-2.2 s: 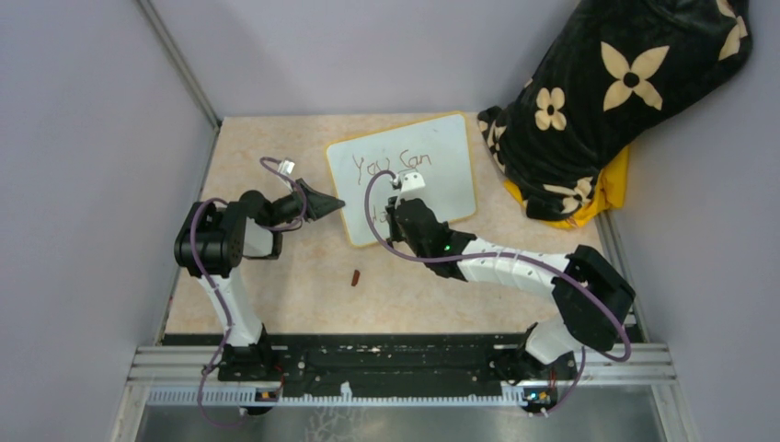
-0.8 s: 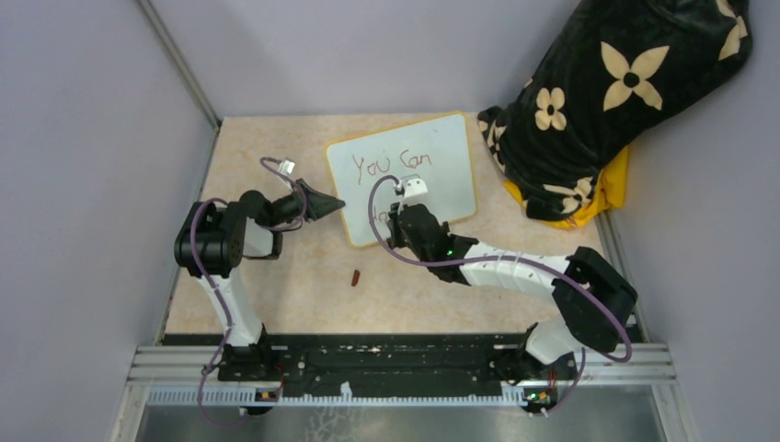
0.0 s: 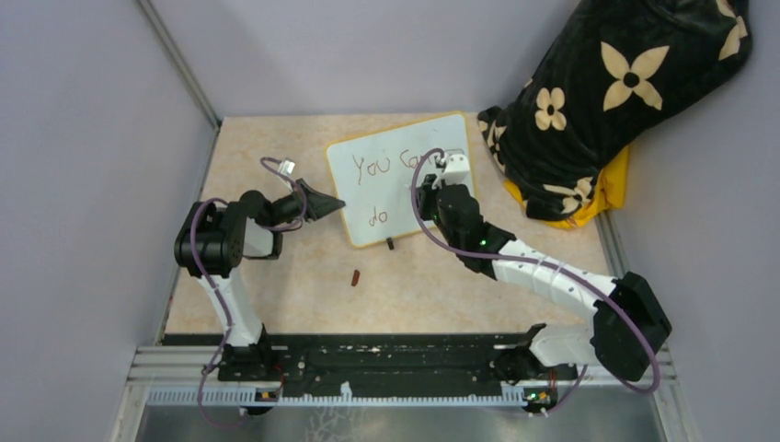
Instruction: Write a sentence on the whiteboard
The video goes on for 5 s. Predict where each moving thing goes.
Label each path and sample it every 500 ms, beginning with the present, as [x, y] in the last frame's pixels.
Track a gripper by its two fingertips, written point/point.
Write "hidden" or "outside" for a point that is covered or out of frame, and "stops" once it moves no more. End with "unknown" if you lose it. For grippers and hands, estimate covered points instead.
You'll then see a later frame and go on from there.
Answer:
white marker pen: [420, 190] [412, 195] [412, 200] [412, 204] [413, 212] [417, 215] [418, 213] [416, 212] [414, 211] [412, 210] [418, 207]
robot's right gripper: [415, 189]/[419, 189] [408, 193]/[412, 193] [410, 202]/[414, 201] [411, 203]/[414, 202] [413, 211]/[416, 211] [418, 214]/[421, 214] [419, 212]/[422, 211] [411, 212]/[414, 211] [408, 209]/[412, 209] [411, 209]/[414, 208] [418, 206]/[422, 205]

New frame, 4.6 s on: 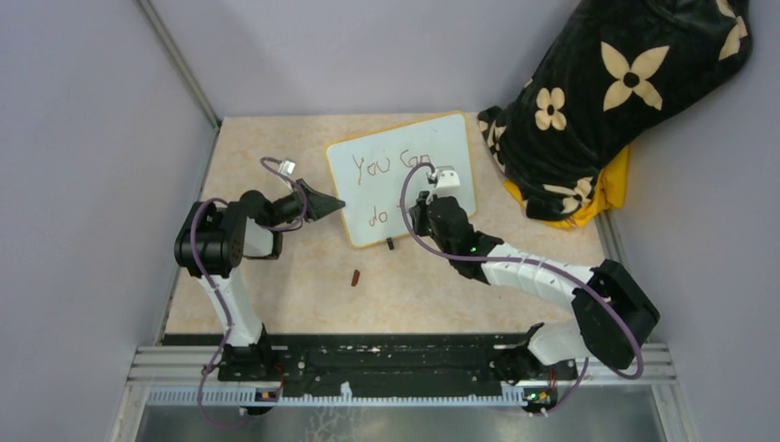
white marker pen: [412, 210] [420, 206] [418, 200] [417, 201] [419, 204] [423, 212] [422, 209] [422, 205] stops

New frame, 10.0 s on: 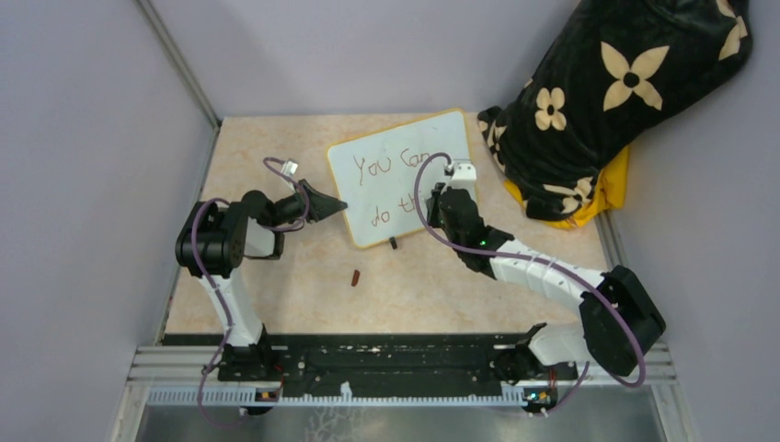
white marker pen: [429, 200] [433, 205] [443, 200] [444, 195] [440, 193] [437, 192] [438, 194] [440, 198] [440, 203] [438, 205] [450, 211]
robot's right gripper: [430, 201]/[433, 201] [433, 207]/[436, 207] [443, 199]/[446, 200] [443, 194]/[446, 194] [439, 193]/[442, 193] [435, 193]/[438, 193] [435, 195]/[438, 196] [442, 200]/[445, 200] [441, 205]/[445, 205] [434, 210]/[438, 210] [447, 207]/[450, 207]

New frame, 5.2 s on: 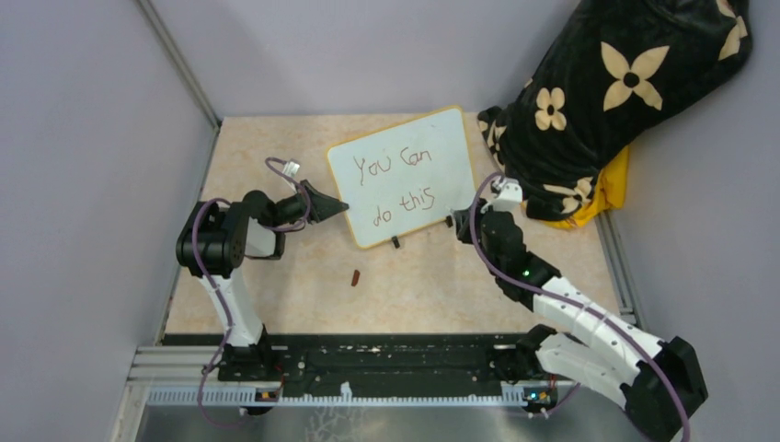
white marker pen: [457, 214] [467, 215] [460, 211] [456, 204] [458, 202] [460, 201] [462, 199] [469, 205] [473, 220] [475, 222] [467, 226]
robot's left gripper: [348, 205]/[348, 205] [348, 205]/[348, 205] [348, 205]/[348, 205] [348, 205]/[348, 205] [348, 205]/[348, 205] [348, 205]/[348, 205] [348, 205]/[348, 205] [348, 206]/[349, 208] [344, 203]/[348, 212] [317, 194]/[336, 200] [269, 213]/[297, 202]
robot's right gripper: [458, 212]/[462, 212] [467, 209]/[470, 211] [461, 207]/[464, 208] [459, 203]/[461, 205] [458, 203]/[460, 204] [458, 203]/[461, 204] [465, 198]/[467, 200] [472, 205]/[474, 206] [478, 218]/[480, 219] [482, 221]/[484, 222] [462, 231]/[465, 231]

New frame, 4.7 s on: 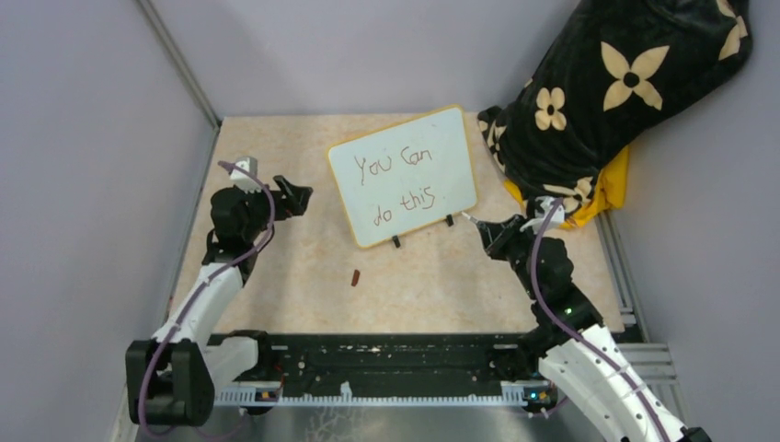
white marker pen: [477, 222] [461, 228] [452, 233] [454, 234] stops
robot's left gripper: [284, 192]/[310, 189] [265, 214]/[293, 201] [309, 237]/[339, 236] [335, 259]/[361, 263] [342, 270]/[364, 274] [346, 273]/[363, 277] [351, 273]/[363, 277] [351, 274]/[363, 278] stops
robot's right gripper: [481, 222]/[484, 222] [446, 233]/[449, 232] [456, 233]/[460, 232] [455, 234]/[459, 233] [457, 234]/[460, 234] stops

